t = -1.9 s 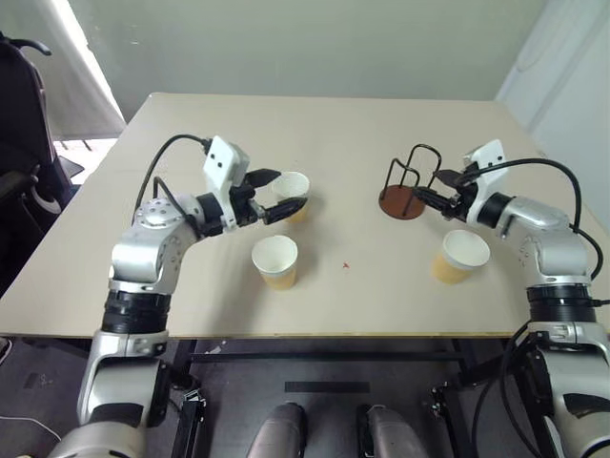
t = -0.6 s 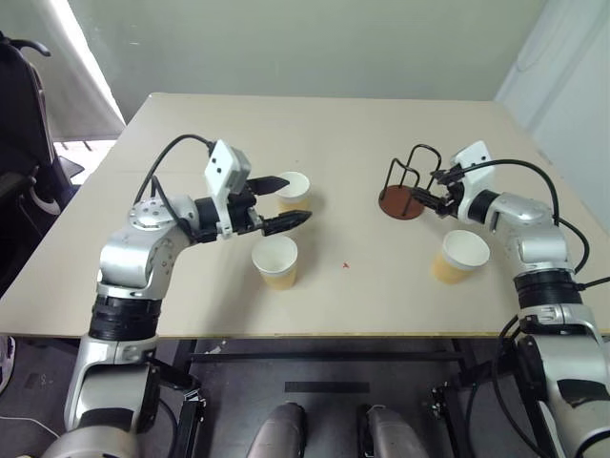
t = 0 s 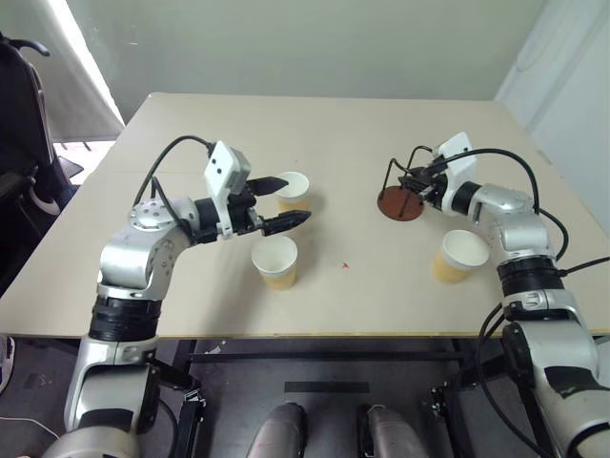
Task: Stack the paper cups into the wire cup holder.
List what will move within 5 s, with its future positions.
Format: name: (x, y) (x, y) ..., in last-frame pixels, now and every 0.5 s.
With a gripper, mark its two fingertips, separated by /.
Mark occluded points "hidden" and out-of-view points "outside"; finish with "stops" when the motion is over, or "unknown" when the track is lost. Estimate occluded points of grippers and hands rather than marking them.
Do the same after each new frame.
wire cup holder with wooden base: (407, 185) (399, 187) (384, 206) (369, 225) (361, 239) stops
left gripper: (289, 182)/(311, 214) (289, 190)/(310, 221) (285, 198)/(300, 231) (281, 205)/(291, 241) (276, 214)/(281, 253) (275, 223)/(276, 262) (274, 224)/(275, 263) (266, 217)/(268, 258) (257, 176)/(266, 218) (265, 150)/(275, 194) (270, 160)/(278, 209)
right gripper: (406, 172)/(398, 179) (398, 171)/(396, 176) (384, 191)/(381, 197) (369, 212)/(367, 219) (362, 228)/(360, 236) (362, 233)/(363, 244) (379, 218)/(372, 250) (395, 194)/(381, 234) (397, 167)/(381, 212) (400, 162)/(384, 210) (407, 163)/(391, 211)

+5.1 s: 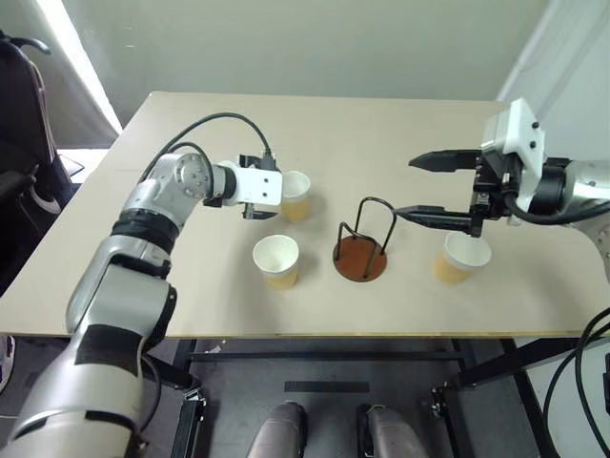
tan paper cup: (291, 196) (291, 196) (282, 192) (306, 184) (338, 174) (356, 181) (366, 194) (369, 209) (374, 231) (376, 239) (376, 239)
left gripper: (271, 163)/(278, 214) (282, 178)/(283, 219) (280, 196)/(279, 202) (300, 186)/(302, 196) (326, 173)/(332, 189) (343, 178)/(350, 194) (353, 190)/(357, 206) (356, 190)/(351, 210) (356, 149)/(351, 189) (334, 138)/(332, 183) (325, 143)/(324, 190)
right gripper: (409, 163)/(393, 211) (410, 161)/(394, 210) (411, 161)/(395, 209) (417, 170)/(405, 219) (425, 178)/(417, 229) (432, 185)/(421, 235) (436, 191)/(423, 240) (437, 195)/(425, 245) (443, 204)/(432, 251) (454, 228)/(449, 272) (464, 243)/(464, 284)

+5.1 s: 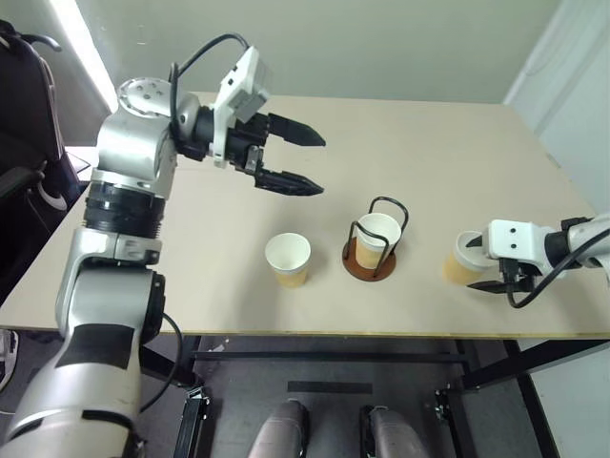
tan paper cup: (472, 258) (469, 253) (455, 227) (417, 172) (397, 194) (393, 203) (390, 212) (385, 221) (380, 229) (376, 235) (376, 235)
left gripper: (325, 144)/(323, 191) (314, 149)/(314, 193) (297, 148)/(298, 192) (294, 150)/(295, 193) (298, 154)/(297, 198) (304, 158)/(300, 203) (312, 155)/(304, 203) (304, 179)/(291, 227) (296, 202)/(279, 251) (288, 223)/(268, 270) (281, 234)/(258, 276)
right gripper: (466, 245)/(467, 285) (470, 255)/(465, 269) (462, 233)/(453, 245) (430, 180)/(414, 196) (406, 202)/(395, 216) (403, 212)/(394, 225) (402, 214)/(395, 229) (407, 193)/(400, 217) (412, 172)/(406, 206) (406, 166)/(402, 205) (391, 164)/(385, 207)

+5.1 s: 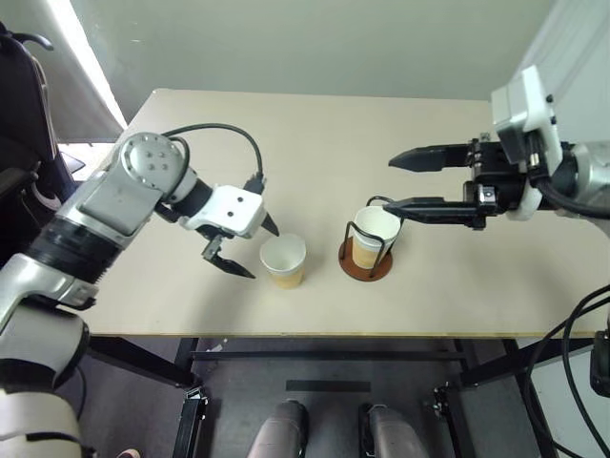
tan paper cup: (287, 260) (287, 260) (287, 260) (284, 250) (279, 235) (314, 197) (353, 163) (370, 174) (377, 184) (384, 194) (383, 202)
left gripper: (279, 236)/(255, 278) (286, 240)/(261, 281) (289, 250)/(268, 283) (283, 248)/(273, 270) (270, 239)/(273, 252) (302, 201)/(308, 217) (338, 165)/(347, 183) (355, 174)/(362, 193) (363, 184)/(368, 202) (371, 193)/(373, 210) (372, 200)/(373, 217)
right gripper: (388, 164)/(382, 207) (388, 169)/(381, 210) (390, 170)/(382, 212) (393, 174)/(386, 216) (397, 180)/(390, 220) (410, 189)/(403, 227) (415, 199)/(410, 236) (448, 177)/(439, 215) (468, 150)/(456, 191) (488, 123)/(474, 168) (501, 112)/(486, 159)

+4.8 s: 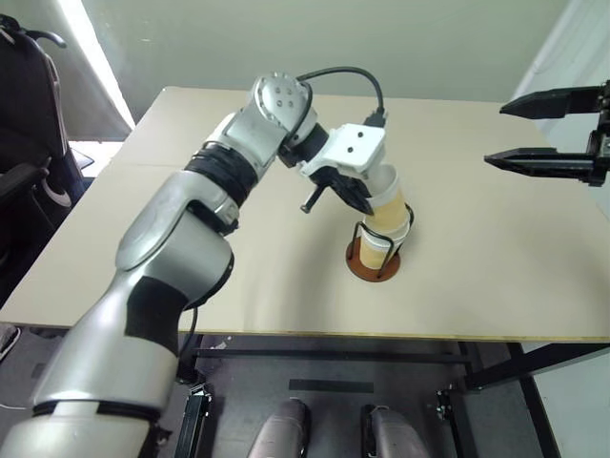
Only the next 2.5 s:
tan paper cup: (383, 198) (383, 207) (387, 227) stops
left gripper: (372, 197)/(373, 214) (373, 205)/(373, 222) (387, 211)/(372, 230) (373, 159)/(373, 188) (359, 108)/(374, 145) (333, 65)/(363, 106)
right gripper: (499, 111)/(484, 158) (504, 114)/(489, 160) (505, 119)/(490, 166) (491, 131)/(476, 170) (476, 142)/(463, 175) (465, 150)/(451, 177)

